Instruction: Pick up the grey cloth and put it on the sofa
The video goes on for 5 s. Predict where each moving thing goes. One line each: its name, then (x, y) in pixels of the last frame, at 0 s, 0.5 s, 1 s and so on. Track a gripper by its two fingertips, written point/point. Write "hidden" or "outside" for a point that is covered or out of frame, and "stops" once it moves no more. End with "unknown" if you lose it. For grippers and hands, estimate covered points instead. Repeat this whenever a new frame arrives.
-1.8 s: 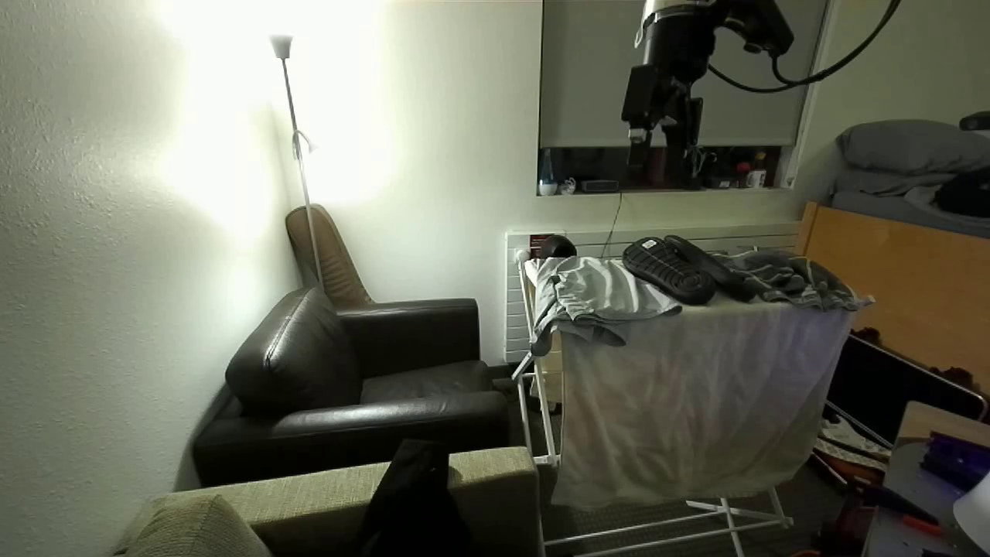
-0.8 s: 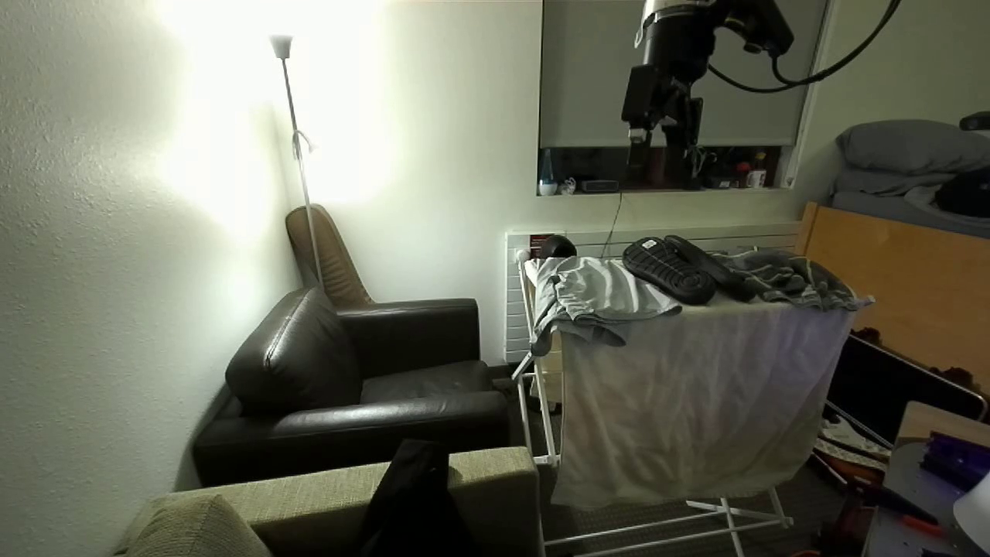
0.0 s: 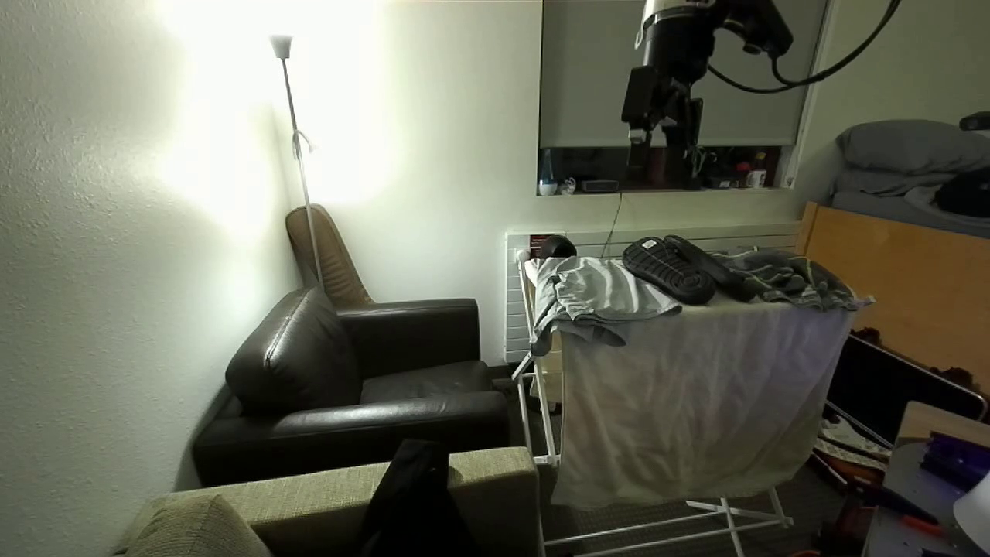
gripper: (671, 178)/(638, 168) (680, 189)/(647, 184) (708, 209)/(681, 216) (736, 213)/(714, 225) (750, 220)/(731, 237) (724, 229)/(704, 245) (698, 241)/(679, 257) (680, 252)/(662, 269) (661, 263)/(644, 280) (654, 276)/(638, 293) (651, 263)/(636, 274)

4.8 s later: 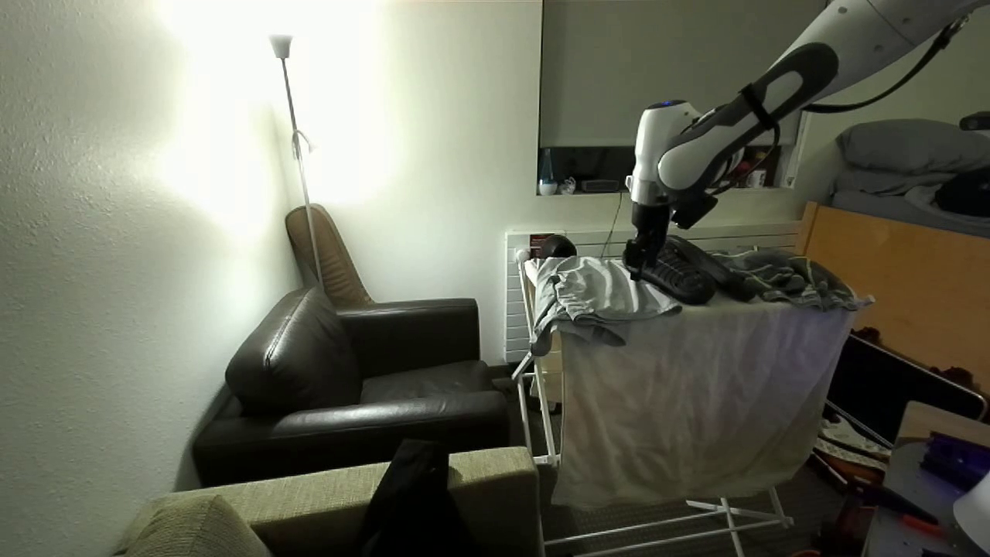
gripper: (651, 267)/(636, 280) (658, 258)/(639, 272) (671, 269)/(653, 284) (667, 277)/(650, 293) (655, 286)/(639, 301) (650, 295)/(639, 304) (647, 300)/(645, 301) (662, 276)/(661, 278) (667, 236)/(667, 237) (666, 236)/(665, 237) (683, 233)/(679, 239)

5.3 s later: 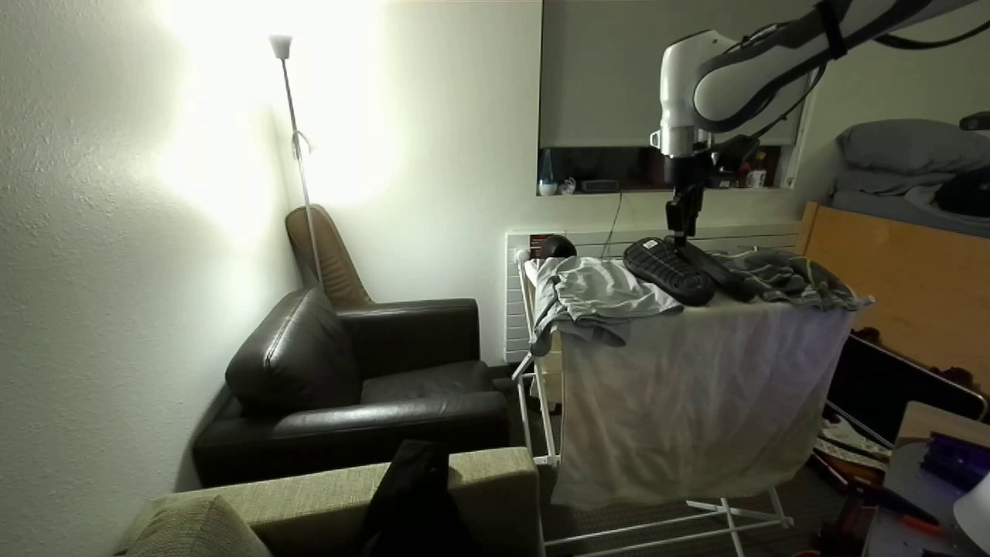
grey cloth: (596, 296) (596, 296) (596, 296) (596, 296) (596, 296) (596, 296) (596, 296) (593, 296) (596, 296) (614, 291) (637, 285)
gripper: (689, 236)/(681, 246) (689, 242)/(673, 259) (693, 254)/(668, 270) (691, 262)/(661, 276) (687, 271)/(656, 283) (678, 286)/(647, 298) (660, 301)/(629, 311) (650, 311)/(628, 319) (651, 316)/(645, 319) (712, 290)/(710, 292) (722, 239)/(721, 240)

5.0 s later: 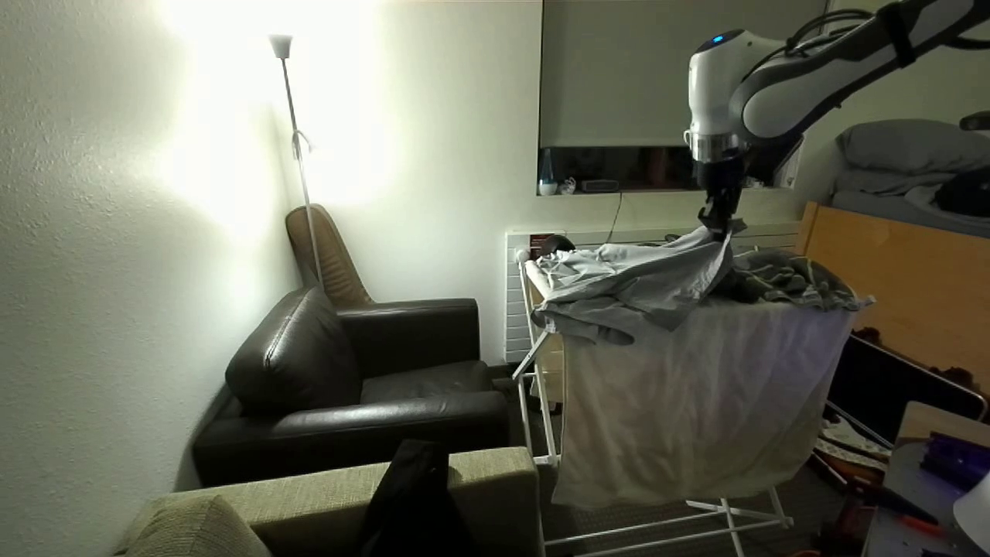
grey cloth: (637, 285) (620, 285) (594, 291) (591, 292) (588, 294) (587, 302) (585, 312) (556, 331) (538, 359) (523, 397) (465, 491)
gripper: (722, 239)/(721, 240) (673, 230)/(672, 231) (617, 252)/(617, 254) (592, 274)/(592, 275) (597, 262)/(598, 263) (598, 261)/(598, 262) (561, 292)/(561, 293) (487, 365)/(487, 366) (450, 411)/(452, 411) (424, 464)/(426, 465) (406, 506)/(408, 507)

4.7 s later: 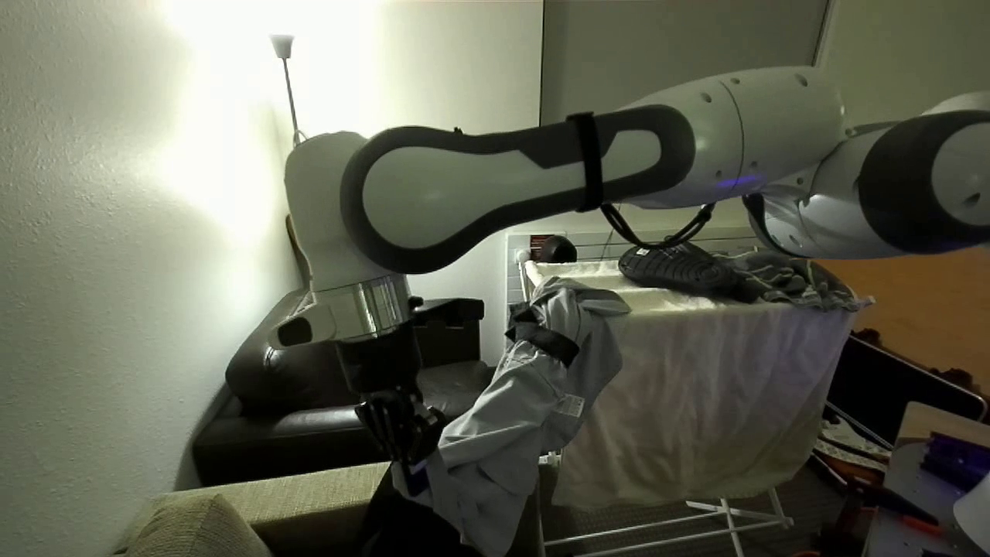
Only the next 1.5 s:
grey cloth: (518, 410) (443, 523) (425, 525) (406, 518)
gripper: (418, 484)/(420, 485) (404, 508)/(406, 509) (405, 487)/(407, 488) (378, 465)/(381, 466)

